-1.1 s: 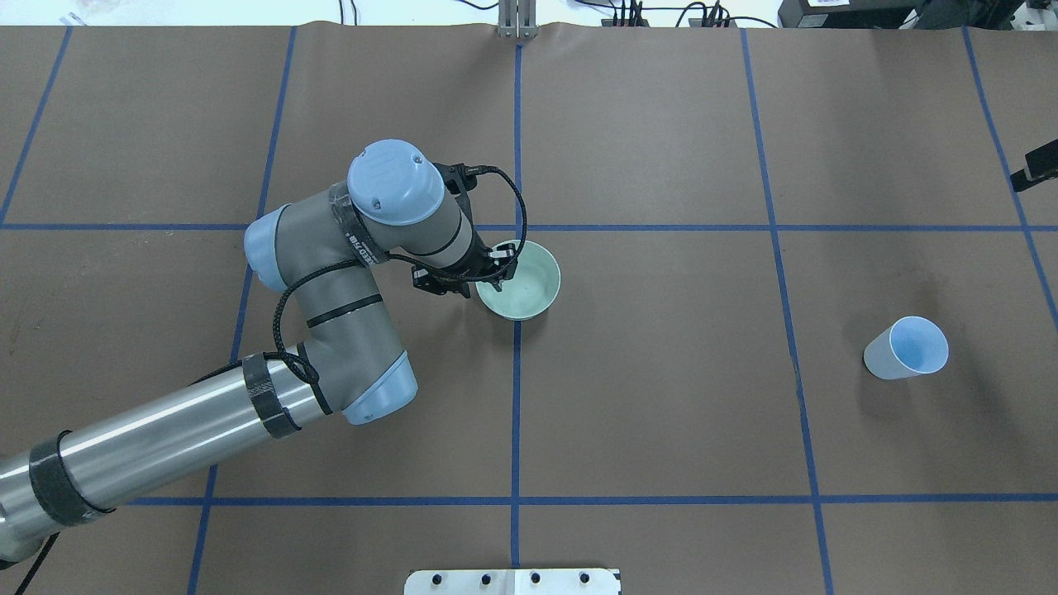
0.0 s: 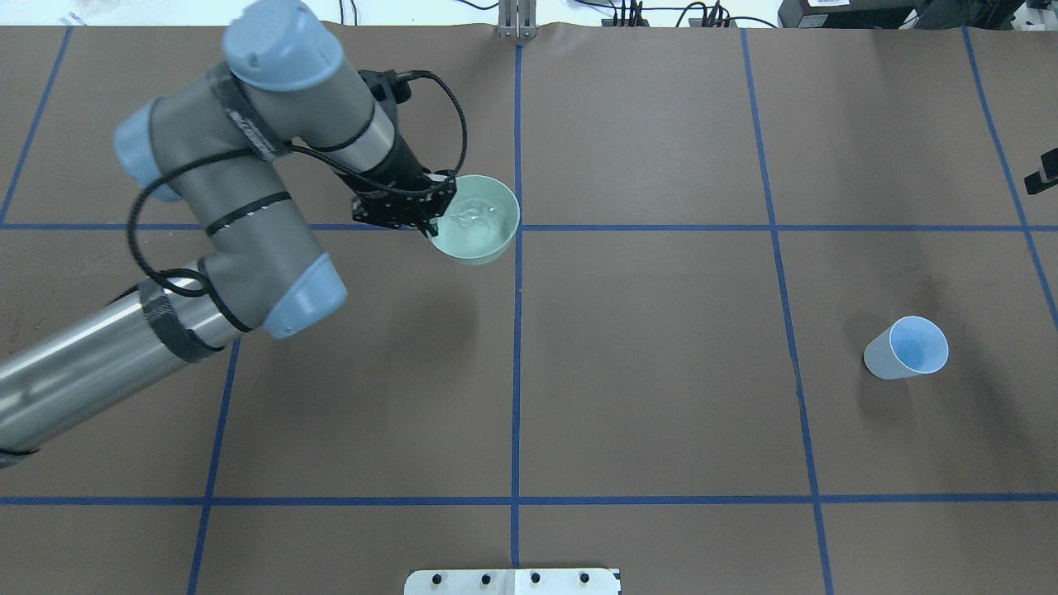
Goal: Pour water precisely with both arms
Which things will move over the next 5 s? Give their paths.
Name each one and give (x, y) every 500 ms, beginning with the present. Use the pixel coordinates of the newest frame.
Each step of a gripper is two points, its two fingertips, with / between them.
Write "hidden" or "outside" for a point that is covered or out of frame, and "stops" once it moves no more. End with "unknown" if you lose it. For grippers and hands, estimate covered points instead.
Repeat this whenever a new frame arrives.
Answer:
pale green bowl: (474, 220) (273, 251) (148, 302) (118, 319) (107, 318) stops
robot's left gripper: (422, 232)/(423, 232) (228, 252)/(229, 252) (110, 301)/(111, 301) (78, 317)/(80, 317) (69, 316)/(70, 316) (63, 320)/(65, 320) (47, 313)/(74, 313) (10, 266)/(74, 267) outside outside outside
robot's right gripper: (1028, 189)/outside (1032, 194)/outside (1033, 197)/outside (1033, 196)/outside (1032, 193)/outside (1032, 192)/outside (1031, 189)/outside (1035, 186)/outside (1049, 194)/outside outside outside

